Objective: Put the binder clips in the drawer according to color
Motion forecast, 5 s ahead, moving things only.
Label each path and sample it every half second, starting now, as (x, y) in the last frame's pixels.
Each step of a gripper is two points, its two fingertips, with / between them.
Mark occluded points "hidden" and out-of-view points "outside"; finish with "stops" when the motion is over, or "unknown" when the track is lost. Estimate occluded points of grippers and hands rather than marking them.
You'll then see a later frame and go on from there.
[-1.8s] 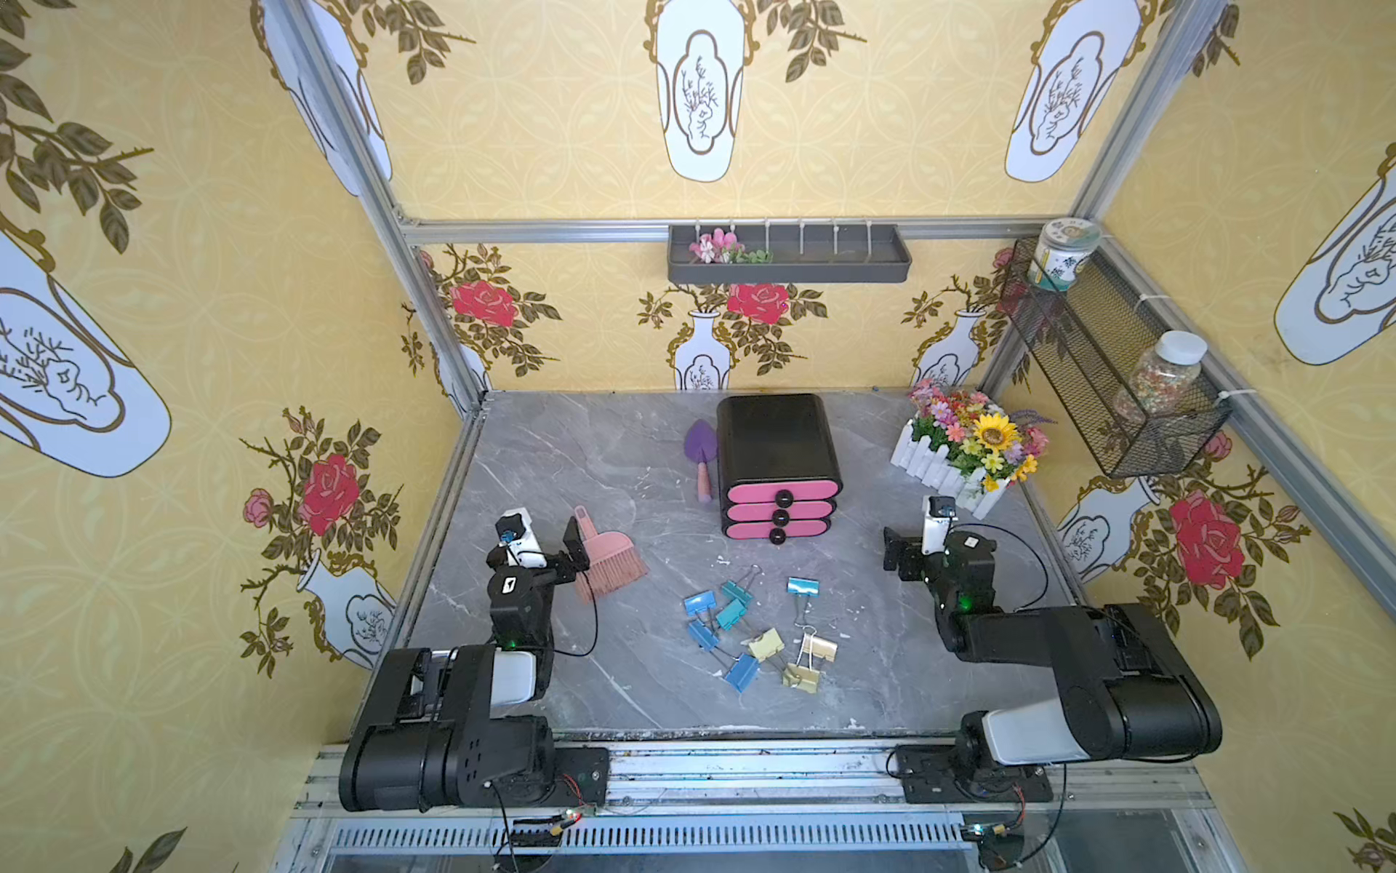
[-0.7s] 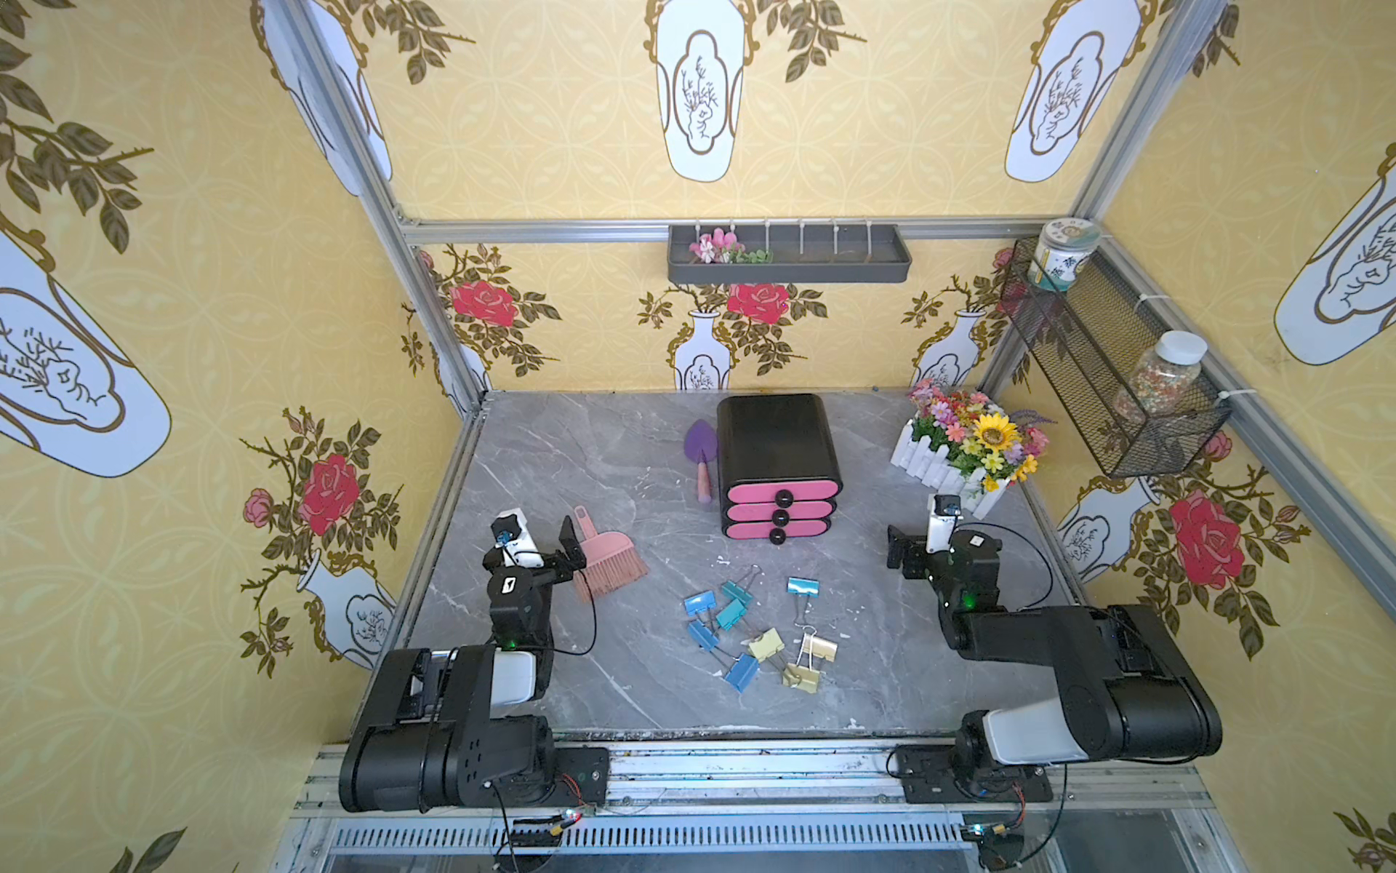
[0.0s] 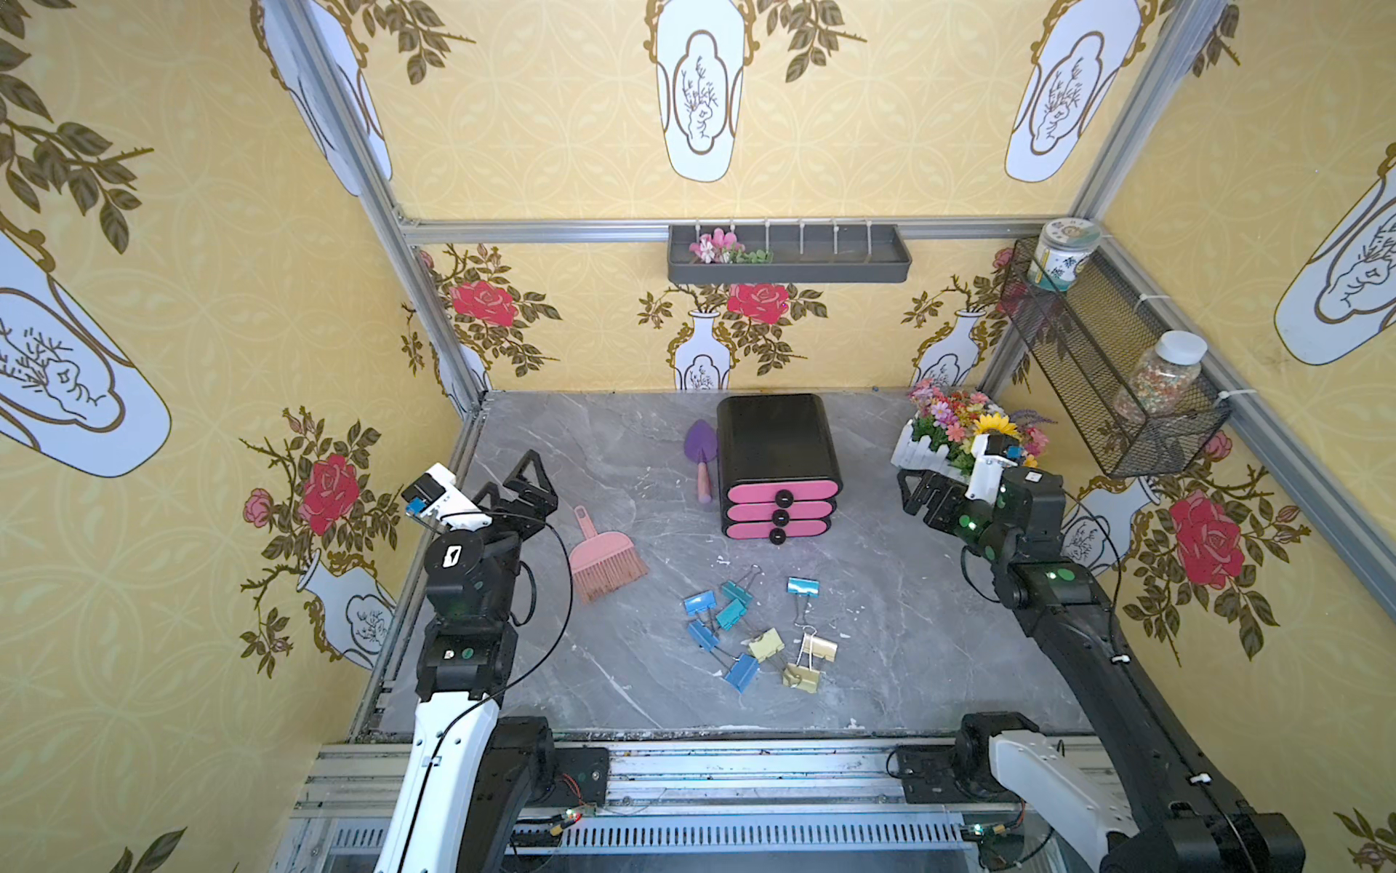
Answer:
pink drawer with black knob: (779, 467) (779, 467) (779, 467) (779, 467) (779, 469) (779, 480) (780, 492) (781, 504) stops
robot's left gripper: (494, 483)/(534, 454) (652, 530)/(669, 513) (676, 548)/(691, 530) (675, 556)/(690, 536) (676, 556)/(691, 535) (677, 556)/(692, 535) (678, 556)/(691, 534) (678, 554)/(691, 533) (677, 560)/(689, 538) (677, 557)/(689, 536) (670, 613)/(685, 592)
robot's right gripper: (900, 474)/(944, 491) (791, 548)/(816, 558) (760, 512)/(789, 522) (772, 503)/(799, 512) (768, 498)/(786, 503) (770, 514)/(786, 518) (768, 538)/(785, 542) (768, 545)/(784, 549) (764, 550)/(796, 560) (759, 553)/(807, 561) (808, 621)/(846, 624)

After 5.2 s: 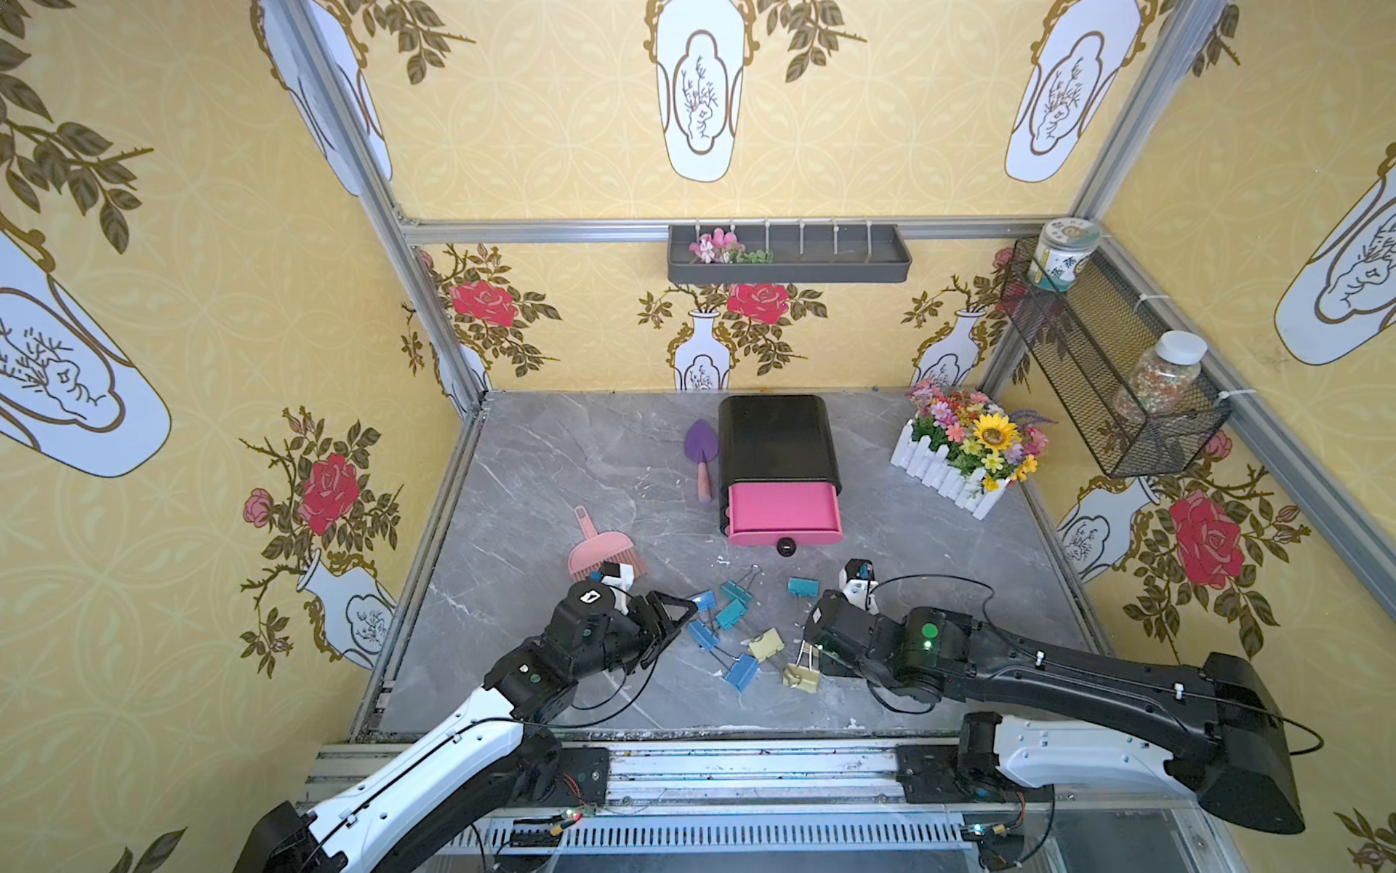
robot's right gripper: (818, 641)/(848, 643) (790, 645)/(812, 647) (801, 624)/(829, 627) (795, 632)/(819, 634) (794, 634)/(809, 636) (808, 627)/(818, 628) (844, 610)/(845, 610) (866, 626)/(903, 637) (852, 635)/(873, 645) (856, 645)/(872, 652) (848, 646)/(860, 652)

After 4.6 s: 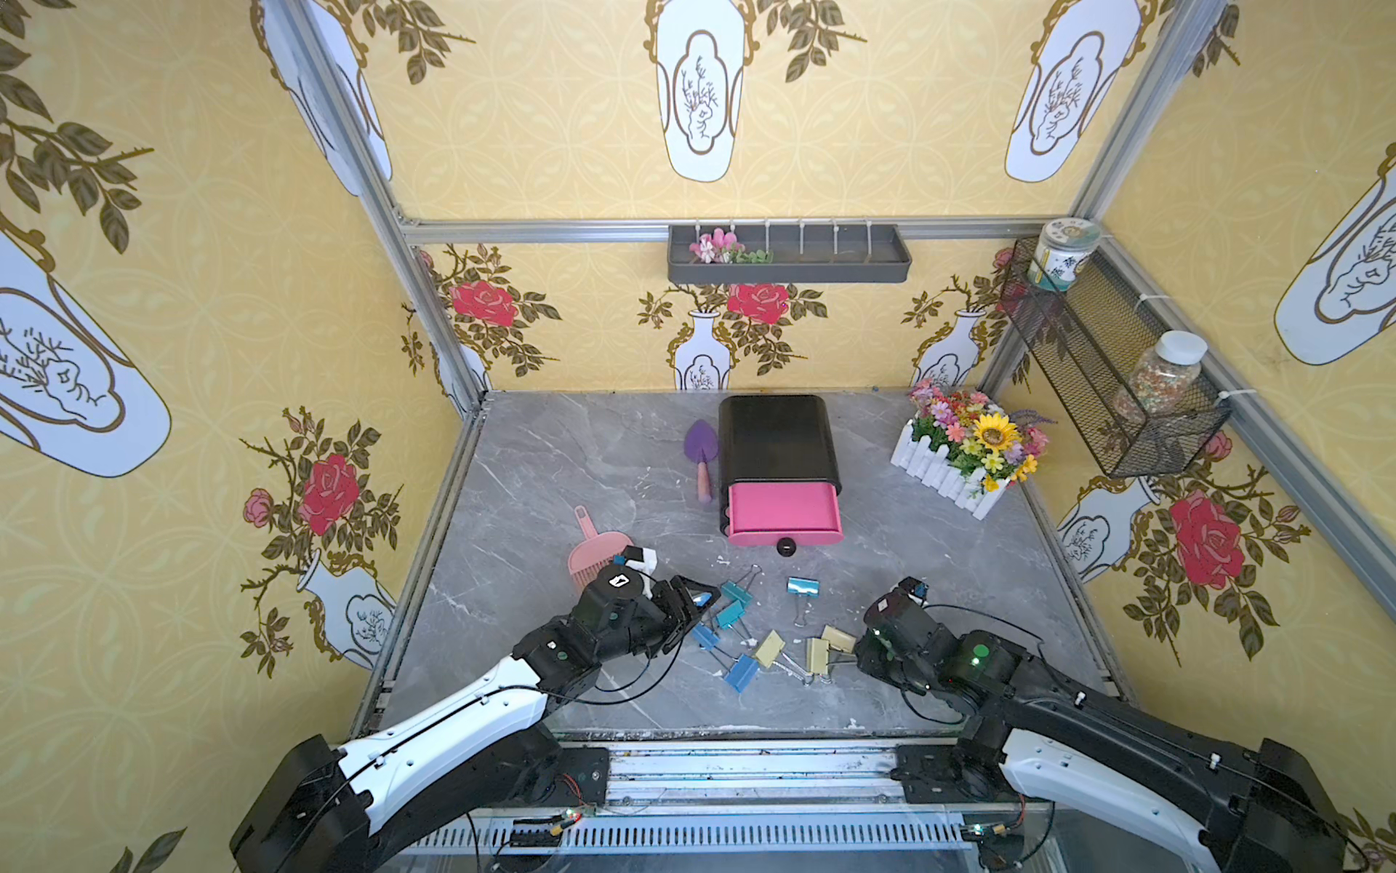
yellow binder clip: (818, 657) (821, 658) (824, 659) (827, 659) (824, 661) (822, 661) (817, 656) (815, 635) (818, 592) (794, 560) (771, 528)
robot's left gripper: (700, 615)/(719, 593) (701, 615)/(720, 593) (703, 612)/(722, 591) (703, 610)/(722, 589) (703, 609)/(721, 589) (701, 610)/(720, 590) (701, 610)/(719, 589) (702, 607)/(720, 586) (712, 551)/(729, 531) (707, 522)/(725, 502) (701, 532)/(718, 511)
robot's right gripper: (856, 648)/(871, 655) (850, 649)/(861, 654) (858, 669)/(874, 676) (844, 669)/(859, 679) (833, 671)/(844, 679) (827, 678)/(836, 684) (819, 676)/(820, 677) (812, 654)/(813, 655) (827, 613)/(828, 614) (803, 522)/(804, 523) (761, 518)/(763, 520)

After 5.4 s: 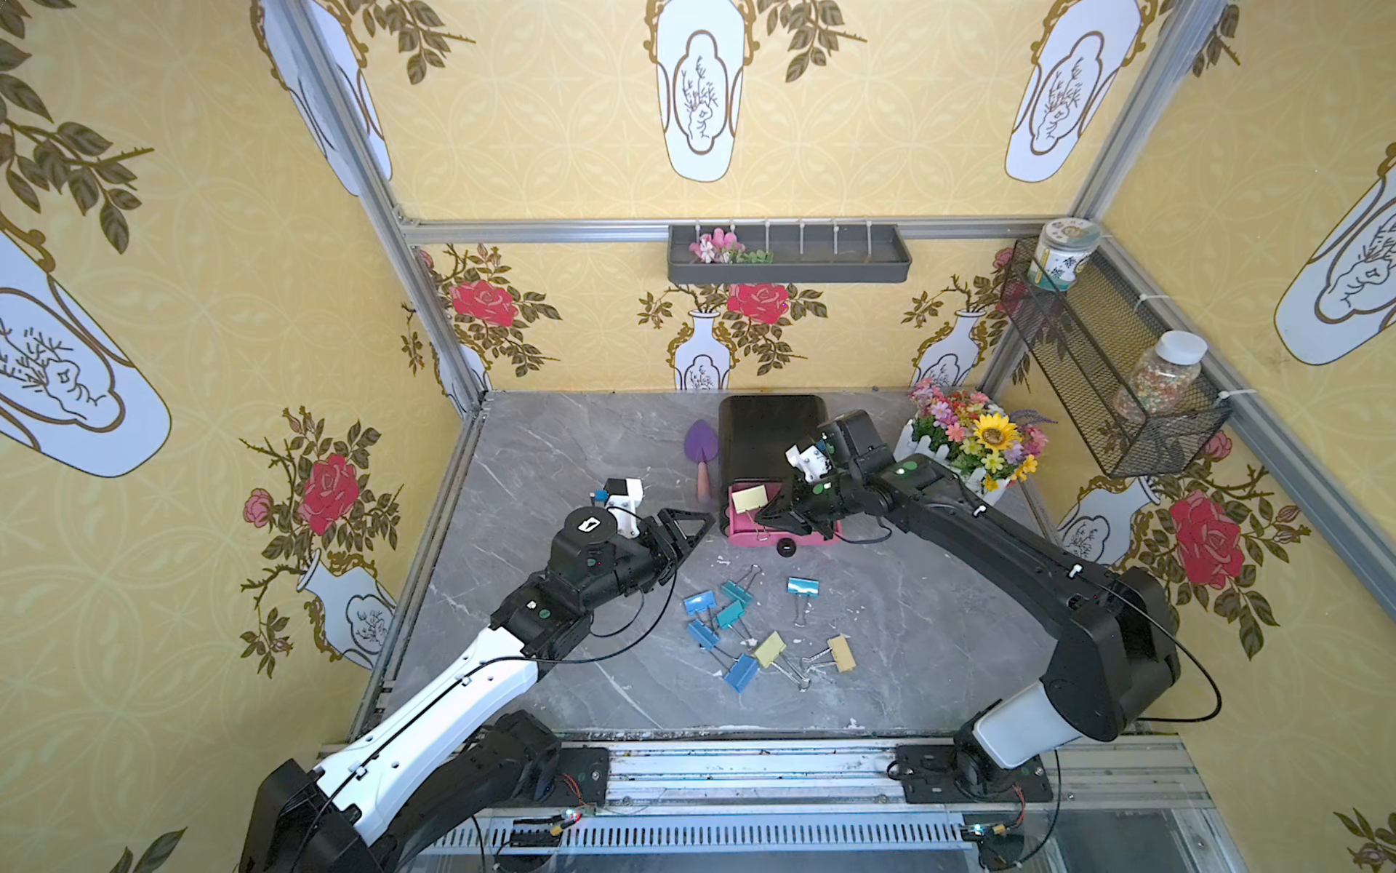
robot's left gripper: (696, 539)/(713, 518) (694, 542)/(710, 522) (694, 543)/(709, 523) (692, 544)/(708, 524) (692, 545)/(706, 524) (692, 550)/(707, 529) (686, 582)/(704, 561) stops
robot's right gripper: (756, 518)/(758, 519) (767, 520)/(768, 522) (765, 519)/(766, 520) (759, 509)/(761, 511) (759, 501)/(777, 517) (777, 537)/(807, 547) (791, 673)/(821, 663) (836, 652)/(872, 653) (833, 649)/(863, 648) (831, 656)/(859, 654) (830, 654)/(849, 652)

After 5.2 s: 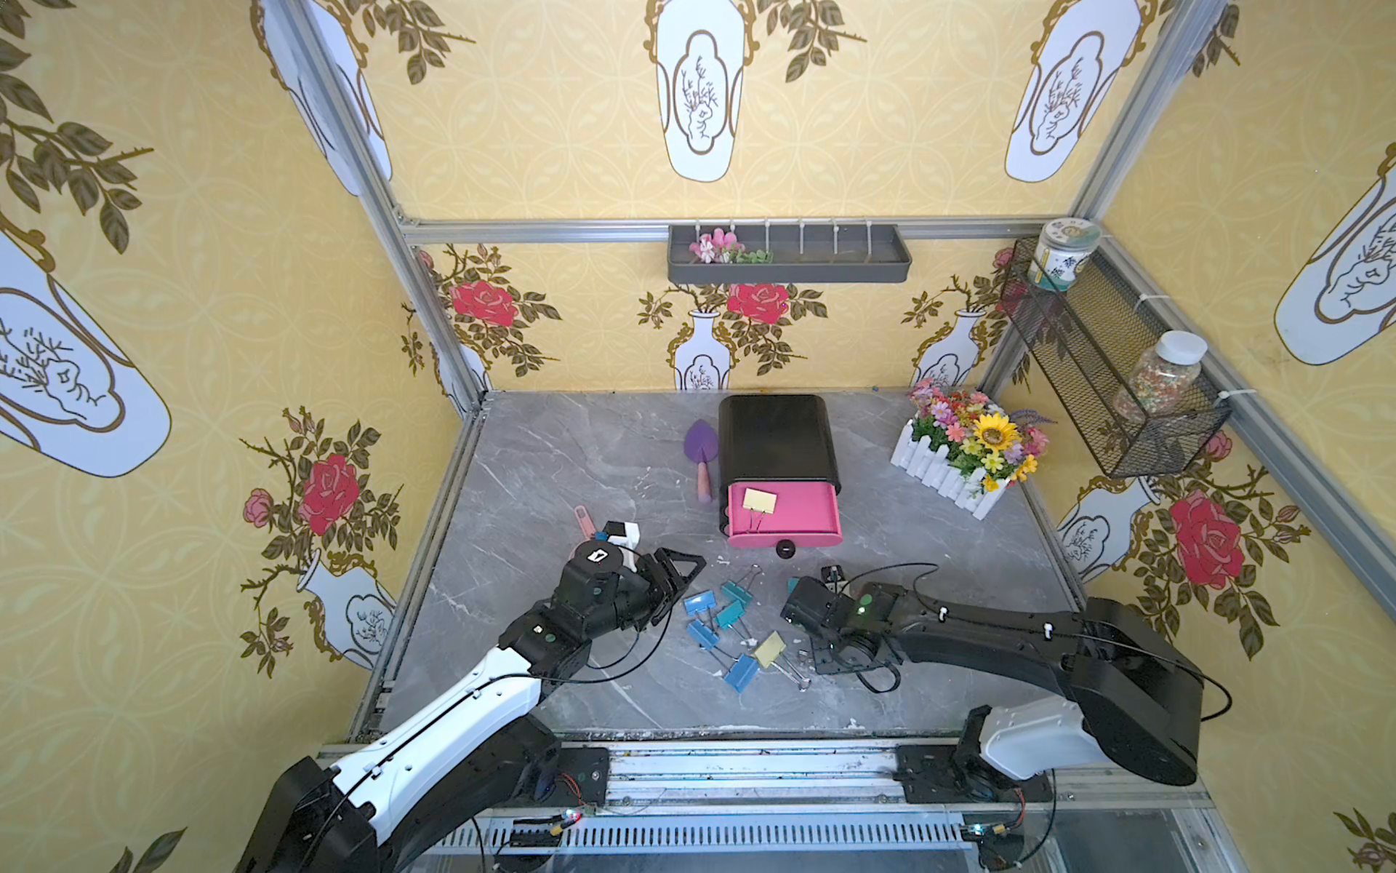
robot's right gripper: (831, 654)/(847, 652) (853, 630)/(870, 628) (815, 538)/(832, 537) (803, 505)/(818, 503) (798, 494)/(816, 492) (793, 489)/(820, 487) (766, 565)/(802, 551) (783, 673)/(825, 651) (752, 668)/(795, 644) (757, 657)/(786, 642) (756, 652)/(778, 639)

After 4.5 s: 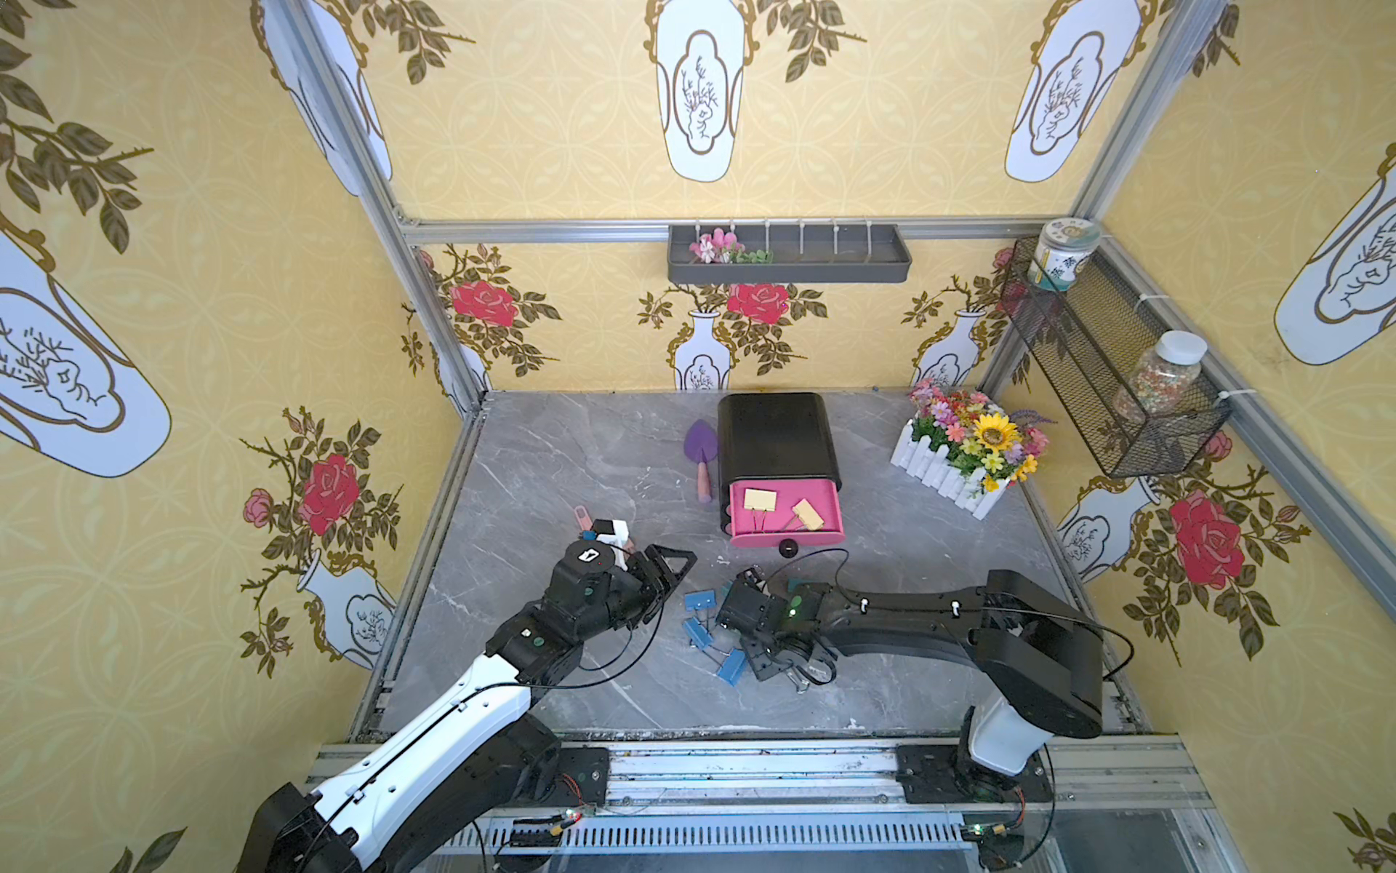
teal binder clip: (803, 591) hidden hidden hidden hidden (815, 550) stops
robot's right gripper: (757, 657)/(786, 642) (756, 652)/(778, 639) (817, 621)/(864, 615) (802, 603)/(847, 604) (802, 597)/(843, 600) (804, 589)/(832, 593) (808, 592)/(826, 595) (802, 606)/(820, 608) (858, 577)/(899, 594) stops

